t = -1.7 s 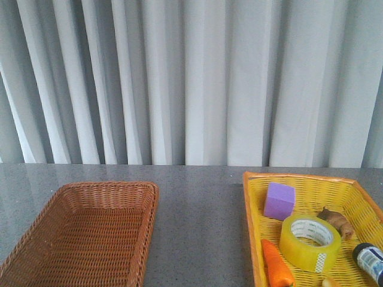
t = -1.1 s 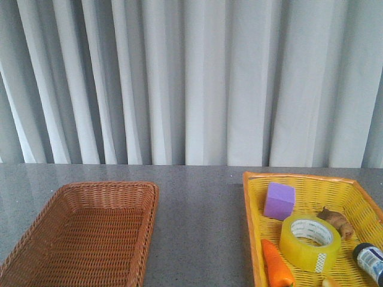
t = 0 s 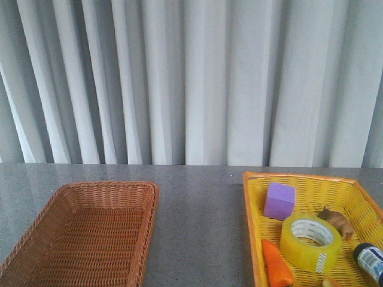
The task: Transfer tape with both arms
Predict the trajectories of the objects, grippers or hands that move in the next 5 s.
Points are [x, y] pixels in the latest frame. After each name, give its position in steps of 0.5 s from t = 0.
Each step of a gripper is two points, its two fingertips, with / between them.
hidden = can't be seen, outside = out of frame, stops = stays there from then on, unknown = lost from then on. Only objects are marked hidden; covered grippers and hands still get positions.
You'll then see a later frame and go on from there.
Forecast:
yellow tape roll: [310, 243] [310, 243] [310, 243] [310, 243] [310, 243] [310, 243] [310, 243] [306, 228] [300, 205] [293, 182] [239, 215]
robot's left gripper: outside outside outside outside outside/[2, 165] outside/[2, 173] outside/[2, 175] outside/[13, 194] stops
robot's right gripper: outside outside outside outside [374, 191]/outside [328, 208]/[360, 212] [326, 232]/[356, 233] [319, 240]/[345, 241] [325, 237]/[336, 238] [301, 173]/[311, 171] [211, 202]/[220, 198]

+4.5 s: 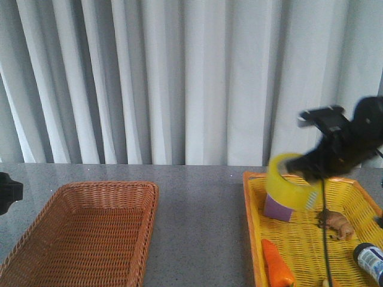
yellow tape roll: [294, 182] [240, 214] [197, 242] [199, 251] [198, 253] [198, 253] [198, 253] [198, 253] [198, 253] [198, 253] [193, 211]
robot's left gripper: outside/[13, 193] outside/[13, 194] outside/[13, 195] outside/[13, 198] outside/[14, 198] [29, 197]/[61, 200] [83, 102]/[114, 107] [161, 166]/[185, 173] [175, 222]/[195, 232] [175, 235]/[195, 244] [180, 239]/[188, 243]
robot's right gripper: [303, 175]/[313, 173] [212, 201]/[221, 197] [207, 232]/[216, 228] [205, 235]/[219, 228] [208, 178]/[227, 169] [338, 93]/[340, 93] outside outside stops

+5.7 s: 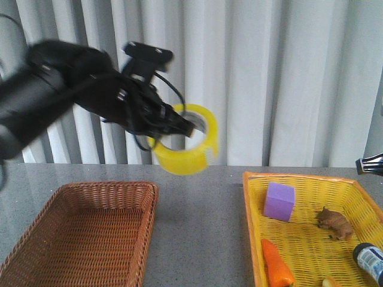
yellow tape roll: [184, 139] [128, 179] [85, 213] [90, 227] [95, 241] stops
robot's left gripper: [160, 126]/[169, 129] [44, 139]/[55, 141] [66, 209]/[76, 212] [71, 239]/[81, 239] [69, 228]/[85, 228] [74, 189]/[94, 188] [10, 37]/[13, 37] outside outside outside outside

